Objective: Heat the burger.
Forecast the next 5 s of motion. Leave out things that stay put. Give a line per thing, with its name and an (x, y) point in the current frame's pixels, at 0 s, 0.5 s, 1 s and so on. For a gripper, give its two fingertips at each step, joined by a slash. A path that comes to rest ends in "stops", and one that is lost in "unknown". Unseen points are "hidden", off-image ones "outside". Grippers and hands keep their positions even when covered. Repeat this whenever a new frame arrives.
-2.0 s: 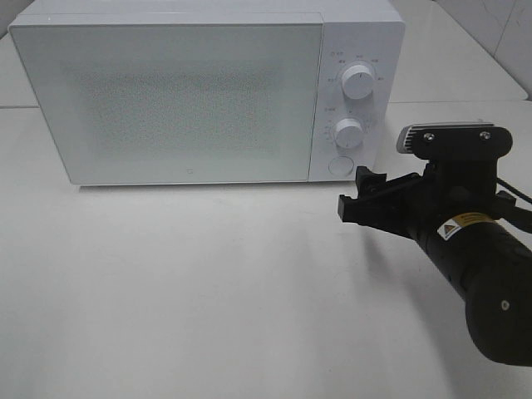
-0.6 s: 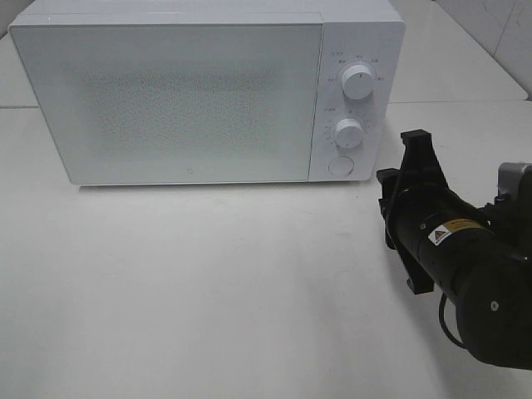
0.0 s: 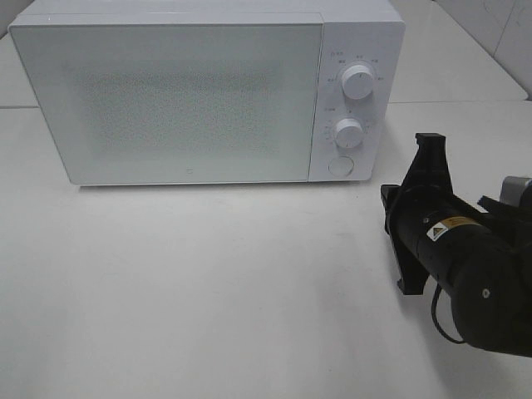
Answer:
white microwave door: (173, 103) (173, 103) (173, 103) (173, 103) (173, 103) (160, 124) (140, 154) (99, 173) stops
right gripper: (387, 189)/(388, 198) (358, 171)/(360, 179) (343, 166)/(344, 174) (338, 162)/(340, 170) (337, 162)/(338, 170) (335, 163)/(337, 171) (335, 162)/(337, 170) (338, 156)/(340, 165) (339, 169)/(342, 178) (336, 191)/(341, 197) (338, 208)/(345, 212)

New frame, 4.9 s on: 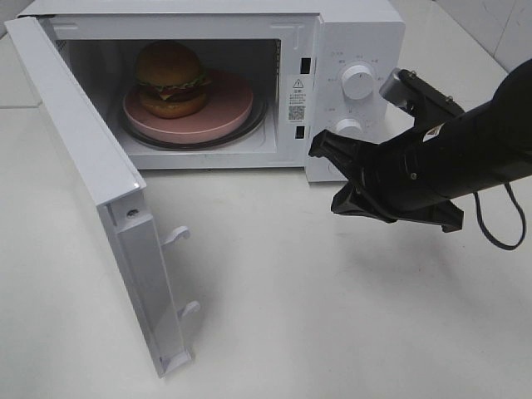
right gripper: (334, 206)/(341, 211) (352, 211)/(359, 215) (372, 218)/(383, 224) (381, 219)/(392, 227) (378, 213)/(385, 217) (363, 201)/(369, 205) (329, 190)/(335, 194) (290, 180)/(297, 184) (251, 170)/(259, 173) (232, 163)/(239, 168) (217, 158)/(223, 165)

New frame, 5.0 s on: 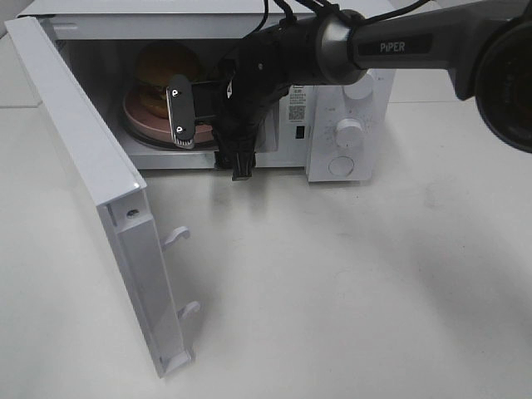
pink plate: (188, 106) (188, 106) (193, 108) (194, 114) (195, 120) (199, 122) (210, 132) (233, 143) (268, 157) (312, 181) (365, 207)
burger: (172, 80) (172, 80) (177, 82) (178, 87) (178, 92) (179, 95) (185, 107) (206, 115) (239, 122) (282, 139) (329, 157)
right gripper: (217, 158)/(223, 165) (205, 138)/(211, 155) (205, 132)/(209, 148) (209, 138)/(211, 154) (214, 144)/(213, 160) (226, 149)/(226, 162) (244, 161)/(244, 174) (275, 176)/(275, 188) (313, 196)/(313, 210) (358, 233)/(361, 249) (410, 272)/(420, 291)

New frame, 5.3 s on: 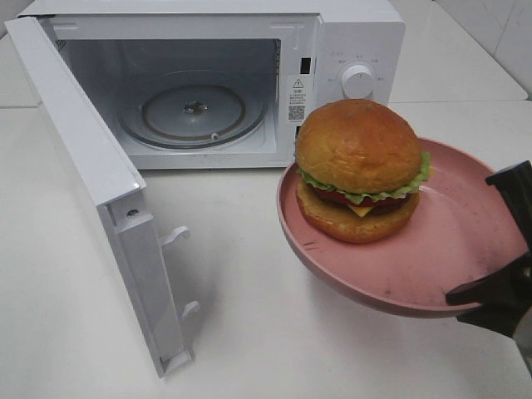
pink plate: (403, 226) (477, 221) (530, 211) hidden hidden hidden hidden hidden hidden (530, 287) (530, 287)
burger: (361, 171) (440, 162) (497, 154) hidden hidden hidden hidden hidden hidden hidden hidden
right gripper: (447, 297)/(458, 318) (503, 290)/(511, 312) outside outside outside outside outside outside outside (522, 289)/(510, 308) (519, 278)/(503, 290)

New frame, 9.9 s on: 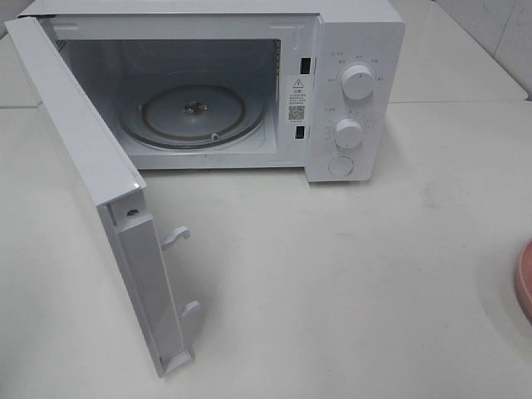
white microwave door: (96, 173) (96, 173) (96, 173) (96, 173) (96, 173) (126, 163) (158, 138) (171, 118) (173, 106) stops
left gripper: outside outside outside outside (50, 150)/(56, 159) (76, 130)/(82, 139) (146, 114)/(152, 122) (192, 105)/(199, 112) (215, 86)/(223, 91) (246, 89)/(254, 94) (262, 99)/(271, 104)

